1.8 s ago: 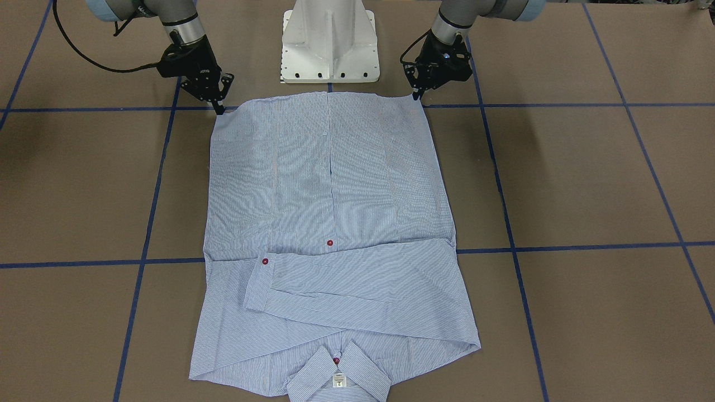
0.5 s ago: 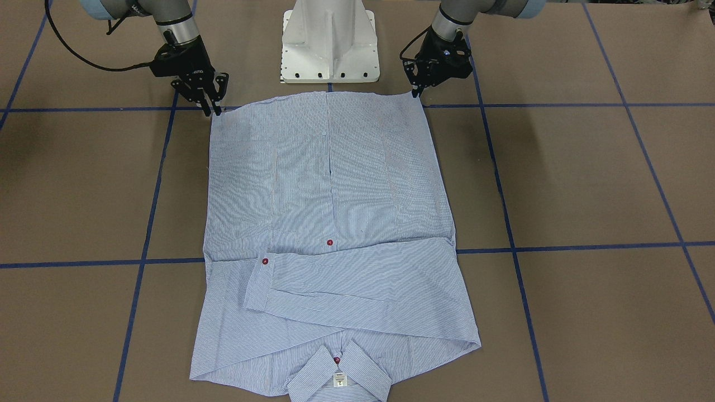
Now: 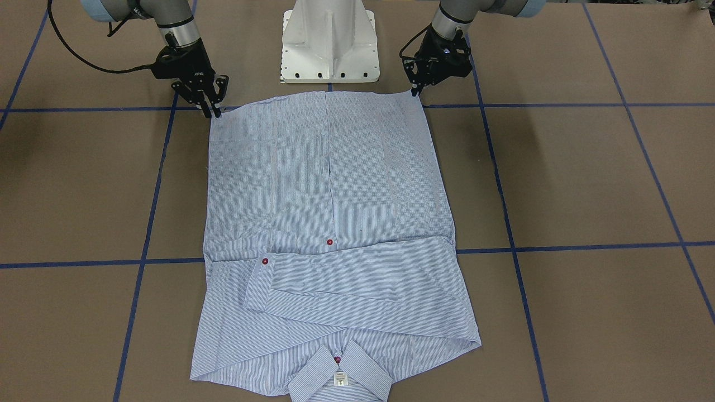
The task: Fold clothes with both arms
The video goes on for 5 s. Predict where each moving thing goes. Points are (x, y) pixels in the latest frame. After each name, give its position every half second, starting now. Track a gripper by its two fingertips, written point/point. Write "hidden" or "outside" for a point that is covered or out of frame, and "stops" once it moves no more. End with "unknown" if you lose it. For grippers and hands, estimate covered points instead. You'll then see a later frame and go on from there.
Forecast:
blue striped shirt: (333, 248) (333, 246) (331, 220) (329, 180) (327, 146) (328, 157) (329, 172) (330, 187) (331, 203) (332, 211) (331, 212)
robot's left gripper: (414, 96)/(413, 96) (413, 94)/(412, 94) (409, 80)/(408, 80) (403, 19)/(402, 19) outside (414, 19)/(414, 19) (444, 62)/(443, 62) (434, 119)/(433, 119) (441, 168)/(440, 168) (442, 208)/(441, 208) (457, 224)/(455, 224)
robot's right gripper: (219, 118)/(210, 118) (217, 119)/(214, 119) (222, 99)/(221, 99) (218, 19)/(217, 19) (211, 6)/(211, 6) (219, 56)/(218, 56) (210, 87)/(209, 87) (206, 118)/(205, 118) (218, 173)/(217, 173) (213, 215)/(212, 215) (203, 231)/(203, 231)

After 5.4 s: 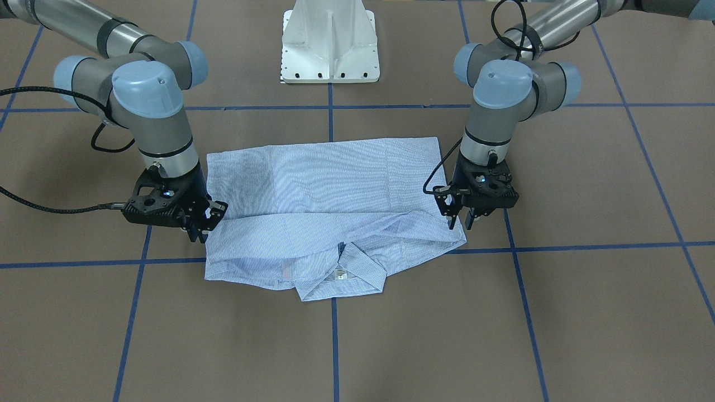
blue striped shirt: (331, 212) (331, 212) (331, 212) (331, 212) (331, 212) (331, 212) (333, 212) (336, 212) (341, 213) (383, 236) (410, 253)
robot's left gripper: (461, 228)/(455, 228) (475, 225)/(436, 222) (470, 195)/(433, 189) (452, 160)/(417, 152) (452, 152)/(420, 144) (444, 150)/(417, 143) (437, 147)/(416, 142) (427, 144)/(418, 142) (445, 151)/(445, 151) (511, 217)/(511, 217) (537, 326)/(537, 326)
robot's right gripper: (202, 240)/(199, 240) (220, 243)/(185, 240) (221, 226)/(176, 228) (219, 223)/(174, 225) (219, 223)/(174, 225) (220, 222)/(174, 224) (220, 222)/(174, 224) (219, 222)/(174, 224) (220, 222)/(175, 224) (221, 221)/(176, 223) (224, 217)/(178, 219)

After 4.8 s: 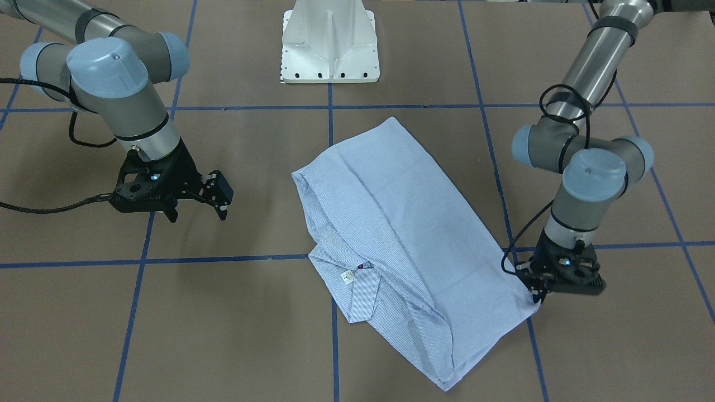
blue striped shirt: (409, 250) (412, 259) (415, 267) stops
robot's left gripper: (534, 294)/(534, 294) (529, 345)/(522, 344) (549, 305)/(507, 294) (570, 261)/(527, 248) (577, 234)/(535, 221) (576, 225)/(535, 211) (578, 218)/(536, 204) (577, 217)/(536, 204) (576, 217)/(535, 204) stops
robot's right gripper: (223, 218)/(178, 220) (228, 215)/(183, 217) (271, 220)/(226, 222) (358, 248)/(312, 255) (401, 257)/(361, 270) (402, 271)/(375, 283) (390, 281)/(372, 289) (381, 287)/(381, 287) (367, 291)/(367, 291) (336, 299)/(336, 299) (323, 291)/(315, 294)

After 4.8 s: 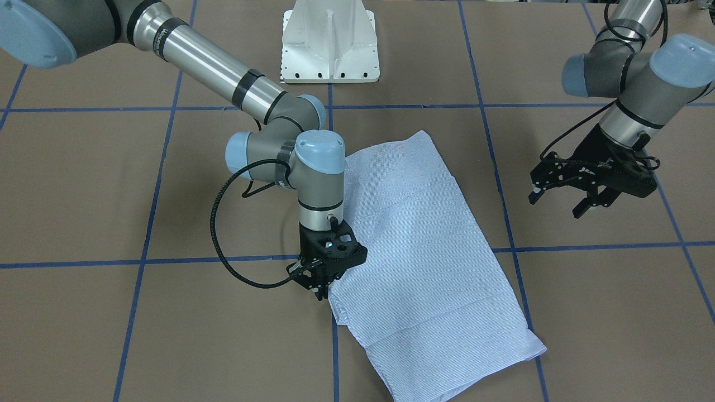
robot's left gripper: (572, 216)/(532, 203) (565, 210)/(525, 197) (507, 161)/(473, 150) (454, 133)/(426, 131) (435, 143)/(411, 147) (433, 146)/(412, 150) (430, 141)/(410, 146) (425, 143)/(413, 146) (418, 144)/(418, 144) (415, 139)/(415, 140) (414, 138)/(414, 138)
robot's right gripper: (323, 298)/(322, 299) (343, 265)/(316, 273) (328, 221)/(287, 227) (312, 189)/(271, 191) (311, 186)/(271, 188) (311, 186)/(271, 188) (311, 186)/(271, 188) (312, 185)/(271, 187) (322, 176)/(285, 173) (331, 166)/(301, 156) (334, 167)/(309, 156)

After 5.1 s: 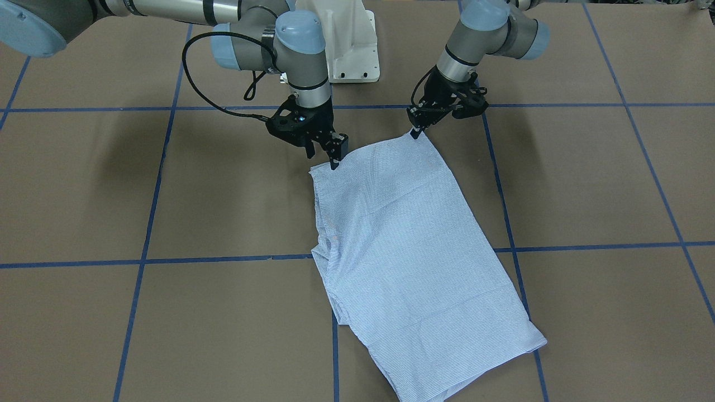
robot's right gripper: (335, 168)/(311, 157) (334, 171)/(314, 161) (331, 173)/(314, 165) (331, 171)/(323, 167) (332, 168)/(332, 168) (334, 154)/(334, 154) (328, 159)/(326, 159) (348, 175)/(318, 169) (343, 178)/(310, 171) stops

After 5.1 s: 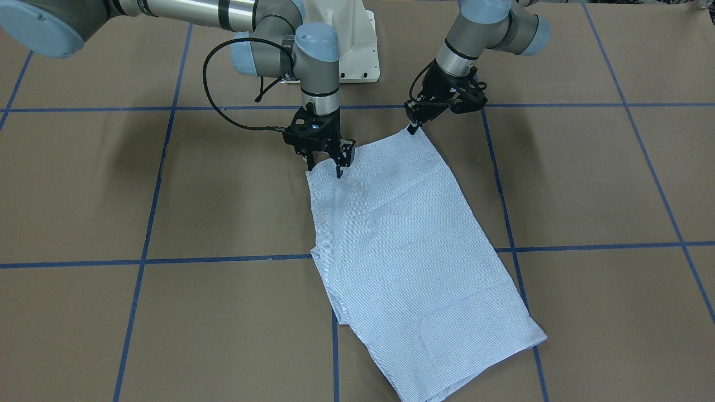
blue striped shirt: (413, 266) (413, 266) (413, 266) (403, 251) (382, 223) (362, 195) (355, 189) (361, 205) (366, 228) (371, 243) (376, 256)
robot's left gripper: (411, 134)/(410, 134) (411, 134)/(411, 134) (411, 133)/(410, 133) (405, 124)/(405, 124) (391, 96)/(390, 96) (380, 68)/(380, 68) (383, 71)/(382, 71) (394, 113)/(394, 113) (418, 176)/(418, 176) (436, 224)/(436, 224) (446, 254)/(445, 255)
robot's right gripper: (339, 177)/(312, 170) (336, 178)/(318, 172) (332, 176)/(331, 175) (329, 164)/(328, 163) (310, 116)/(308, 116) (297, 79)/(295, 78) (300, 103)/(298, 102) (325, 154)/(323, 153) (339, 207)/(337, 206) (347, 241)/(345, 240) (346, 256)/(343, 256)

